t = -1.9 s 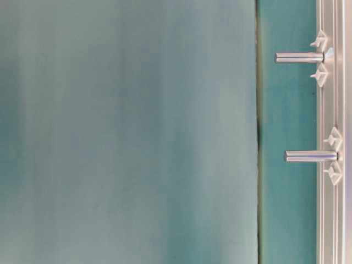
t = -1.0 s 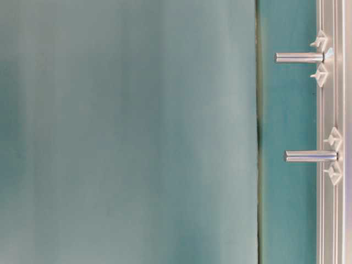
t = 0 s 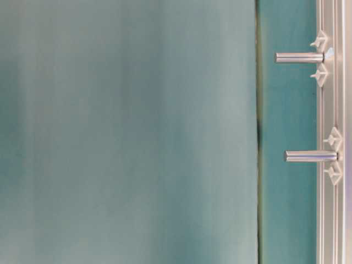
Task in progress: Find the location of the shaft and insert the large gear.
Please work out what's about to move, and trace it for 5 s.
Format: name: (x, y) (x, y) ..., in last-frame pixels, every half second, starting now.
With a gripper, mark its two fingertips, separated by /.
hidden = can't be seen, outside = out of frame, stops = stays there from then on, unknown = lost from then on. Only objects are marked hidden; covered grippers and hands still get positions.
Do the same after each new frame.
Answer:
robot's left gripper: outside outside (295, 231)/(297, 232) (336, 203)/(339, 205) outside outside outside outside outside outside outside

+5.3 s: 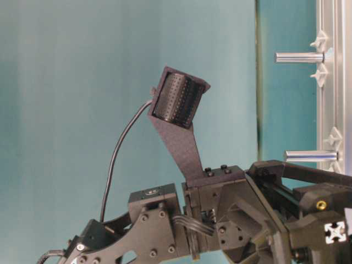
large blue gear: hidden hidden hidden hidden hidden hidden hidden (326, 163) (278, 136) (246, 117) (222, 96)
robot's left gripper: outside outside outside outside outside outside outside (296, 142)/(331, 151) (238, 123)/(258, 128) (200, 107)/(212, 110) (195, 87)/(207, 90)

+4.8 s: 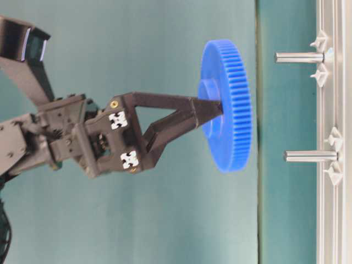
large blue gear: (225, 106) (222, 75) (234, 50) (251, 46) (269, 50) (275, 54) stops
robot's left gripper: (196, 96)/(208, 100) (194, 64)/(207, 64) (202, 41)/(217, 39) (226, 41)/(244, 39) (245, 42)/(265, 40) (248, 53)/(268, 51) (247, 60)/(265, 59) (245, 57)/(264, 58) (245, 57)/(264, 57) (243, 54)/(264, 54) (244, 54)/(264, 54)

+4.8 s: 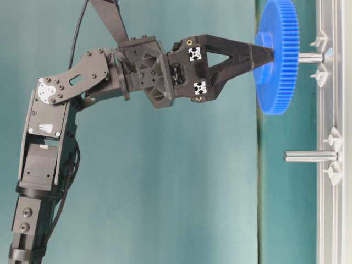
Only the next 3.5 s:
large blue gear: (277, 56) (278, 56) (305, 56) (312, 56) stops
robot's left gripper: (243, 54)/(264, 54) (243, 52)/(264, 52) (233, 46)/(254, 44) (235, 45)/(256, 44) (219, 41)/(238, 38) (194, 43)/(208, 38) (179, 58)/(191, 50) (162, 64)/(170, 53)

